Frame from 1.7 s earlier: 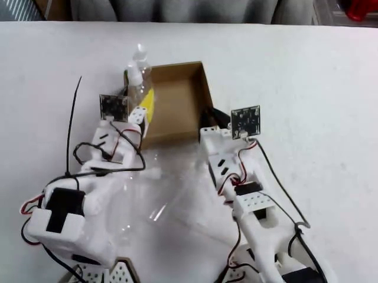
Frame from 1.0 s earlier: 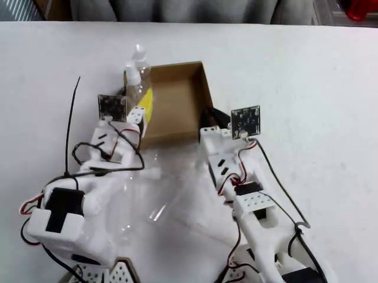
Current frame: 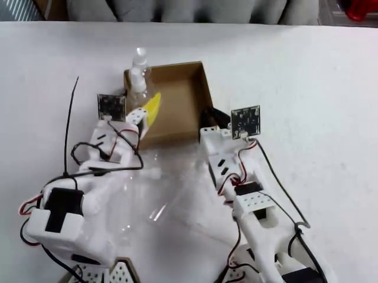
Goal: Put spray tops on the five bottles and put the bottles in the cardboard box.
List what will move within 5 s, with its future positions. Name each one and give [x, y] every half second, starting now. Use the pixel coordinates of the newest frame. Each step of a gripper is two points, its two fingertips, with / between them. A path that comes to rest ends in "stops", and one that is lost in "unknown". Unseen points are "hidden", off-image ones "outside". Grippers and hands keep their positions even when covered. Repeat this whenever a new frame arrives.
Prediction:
left gripper: [126, 87]/[160, 92] [123, 90]/[168, 99] [118, 93]/[168, 103] [91, 111]/[109, 110] [67, 141]/[73, 140] [71, 155]/[78, 155] [76, 159]/[81, 160] [76, 160]/[82, 160] [77, 160]/[83, 161] [80, 161]/[85, 162] [82, 162]/[87, 162]
right gripper: [206, 107]/[210, 107] [206, 107]/[210, 107] [206, 107]/[210, 107] [206, 107]/[210, 107] [204, 108]/[209, 107] [202, 110]/[207, 109] [229, 121]/[233, 122] [222, 133]/[226, 133] [225, 134]/[229, 135] [234, 134]/[239, 134] [237, 136]/[242, 136]

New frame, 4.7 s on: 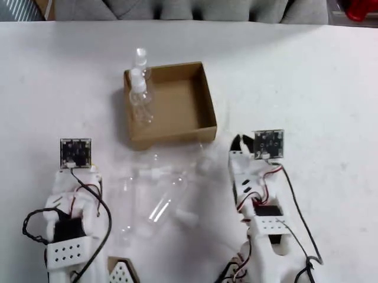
left gripper: [81, 162]/[86, 162] [83, 162]/[88, 163] [84, 162]/[89, 163] [85, 162]/[90, 163] [85, 162]/[90, 163] [85, 162]/[90, 163] [87, 163]/[93, 164] [86, 165]/[92, 166] [85, 167]/[92, 168] [87, 167]/[94, 168] [109, 174]/[118, 178]
right gripper: [239, 134]/[243, 134] [236, 137]/[241, 137] [233, 140]/[239, 140] stops

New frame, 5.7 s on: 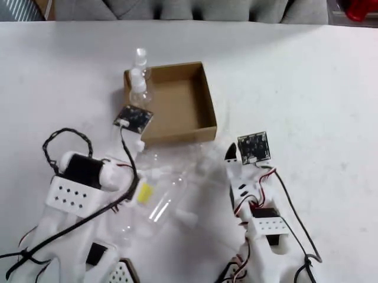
clear open bottle: [124, 209] [124, 209] [124, 209] [124, 209] [120, 208] [110, 199] [90, 180] [105, 162] stops
left gripper: [119, 182]/[152, 192] [113, 184]/[146, 192] [107, 188]/[149, 198] [105, 191]/[146, 200] [105, 196]/[147, 206] [103, 183]/[132, 191] [74, 167]/[104, 161] [76, 172]/[118, 150] [68, 166]/[113, 152] [74, 176]/[87, 180] [89, 187]/[97, 193]

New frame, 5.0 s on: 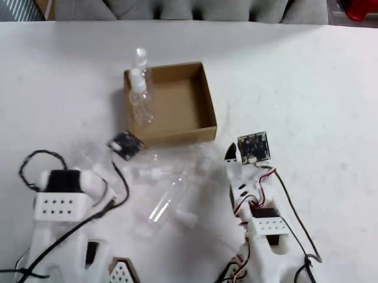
clear open bottle: [105, 165] [103, 167] [105, 169] [103, 167] [100, 167] [100, 167] [100, 167] [99, 167] [97, 169] [100, 171] [103, 173]
left gripper: [89, 187]/[97, 193] [94, 184]/[121, 210] [97, 174]/[125, 197] [94, 168]/[119, 181] [88, 167]/[99, 181] [81, 172]/[81, 184] [86, 174]/[84, 187] [90, 176]/[87, 191] [92, 171]/[87, 193] [95, 167]/[96, 203] [91, 168]/[115, 194]

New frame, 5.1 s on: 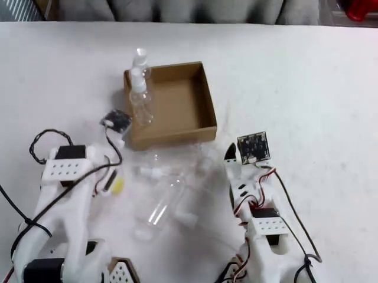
clear open bottle: [104, 174] [103, 176] [103, 179] [102, 181] [99, 182] [94, 183] stops
clear open bottle: [171, 157] [171, 157] [171, 157] [171, 157] [171, 157] [171, 157] [171, 157] [171, 157] [171, 157] [169, 158] [164, 159]
left gripper: [90, 169]/[119, 191] [89, 169]/[121, 177] [88, 166]/[124, 174] [87, 163]/[126, 171] [87, 163]/[120, 171] [85, 164]/[114, 171] stops
right gripper: [234, 142]/[240, 142] [234, 142]/[240, 142] [234, 142]/[240, 142] [234, 142]/[240, 142] [234, 142]/[240, 142] [240, 143]/[247, 143] [241, 147]/[249, 146] [234, 151]/[246, 150] [210, 149]/[226, 149] [204, 160]/[219, 158] [204, 163]/[213, 161]

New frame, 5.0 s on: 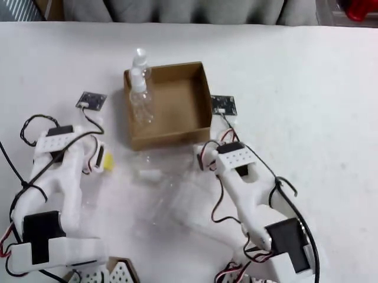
white spray top with tube: [209, 156] [253, 147] [302, 171] [307, 196] [307, 199] [307, 203] [307, 206] [305, 206] [303, 206] [302, 203] [301, 197]
right gripper: [204, 163]/[213, 161] [251, 158]/[260, 158] [302, 179]/[310, 183] [315, 201]/[320, 195] [318, 205]/[321, 198] [320, 209]/[323, 202] [322, 213]/[325, 205] [320, 213]/[323, 204] [318, 212]/[321, 204] [316, 209]/[319, 200] [314, 201]/[318, 193]

